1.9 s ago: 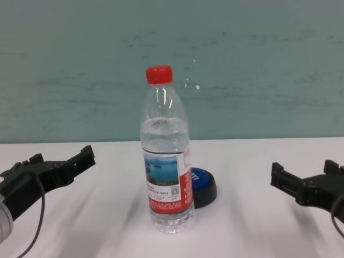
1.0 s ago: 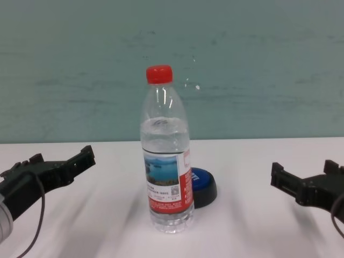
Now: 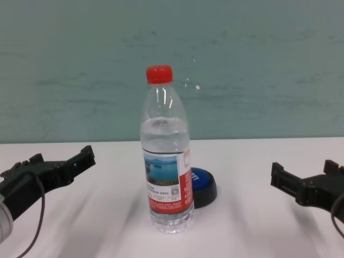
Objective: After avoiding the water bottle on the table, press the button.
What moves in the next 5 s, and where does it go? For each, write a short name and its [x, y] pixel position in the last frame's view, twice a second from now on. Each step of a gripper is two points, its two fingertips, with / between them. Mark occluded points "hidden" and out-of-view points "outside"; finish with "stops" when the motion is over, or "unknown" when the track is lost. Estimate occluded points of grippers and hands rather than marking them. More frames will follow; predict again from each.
robot's left gripper: [28, 146]/[77, 151] [29, 146]/[78, 151] [28, 150]/[76, 155] [18, 155]/[67, 161] [8, 153]/[59, 162] [15, 155]/[66, 167] [28, 158]/[79, 171] [37, 156]/[88, 170] [48, 155]/[99, 170] [57, 159]/[108, 175] [64, 163]/[115, 179]

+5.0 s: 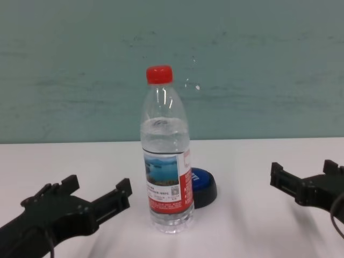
robot's left gripper: [64, 163]/[115, 179] [68, 162]/[118, 178] [70, 161]/[120, 177] [73, 160]/[123, 175] [76, 157]/[125, 172] [77, 154]/[127, 170] [71, 154]/[121, 169] [58, 155]/[109, 169] [43, 154]/[93, 168] [30, 147]/[81, 159] [28, 135]/[77, 146]

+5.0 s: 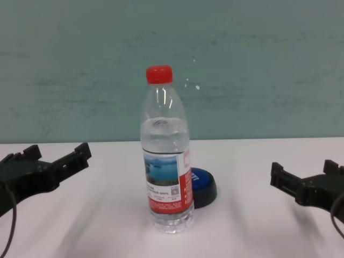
robot's left gripper: [28, 135]/[77, 146] [37, 125]/[84, 137] [49, 121]/[94, 133] [57, 118]/[101, 131] [64, 118]/[106, 131] [70, 119]/[110, 133] [75, 121]/[115, 135] [78, 119]/[118, 134] [81, 118]/[120, 133] [86, 117]/[125, 132] [90, 115]/[129, 130]

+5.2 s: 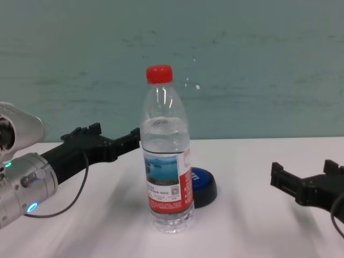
robot's left gripper: [91, 114]/[130, 129] [91, 114]/[130, 129] [89, 115]/[127, 130] [77, 115]/[116, 129] [60, 116]/[100, 129] [43, 117]/[84, 129] [32, 121]/[74, 133] [25, 129]/[68, 142] [21, 142]/[64, 155] [24, 148]/[68, 163] [29, 149]/[74, 165]

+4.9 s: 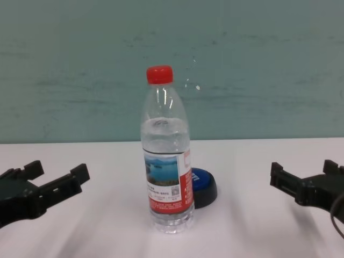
robot's right gripper: [271, 158]/[321, 157] [268, 152]/[316, 150] [267, 140]/[312, 137] [260, 133]/[302, 129] [245, 132]/[285, 128] [231, 131]/[269, 126] [218, 132]/[254, 126] [207, 133]/[242, 126] [201, 139]/[235, 132] [196, 145]/[230, 138] [194, 150]/[228, 144]

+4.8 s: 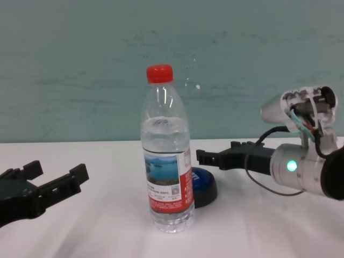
robot's right gripper: [195, 148]/[228, 141] [194, 153]/[228, 148] [194, 156]/[228, 150] [196, 149]/[230, 143] [201, 136]/[236, 130] [212, 129]/[249, 124] [228, 130]/[267, 125] [236, 129]/[277, 124] [235, 130]/[278, 125] [233, 137]/[279, 130] [227, 147]/[275, 140]

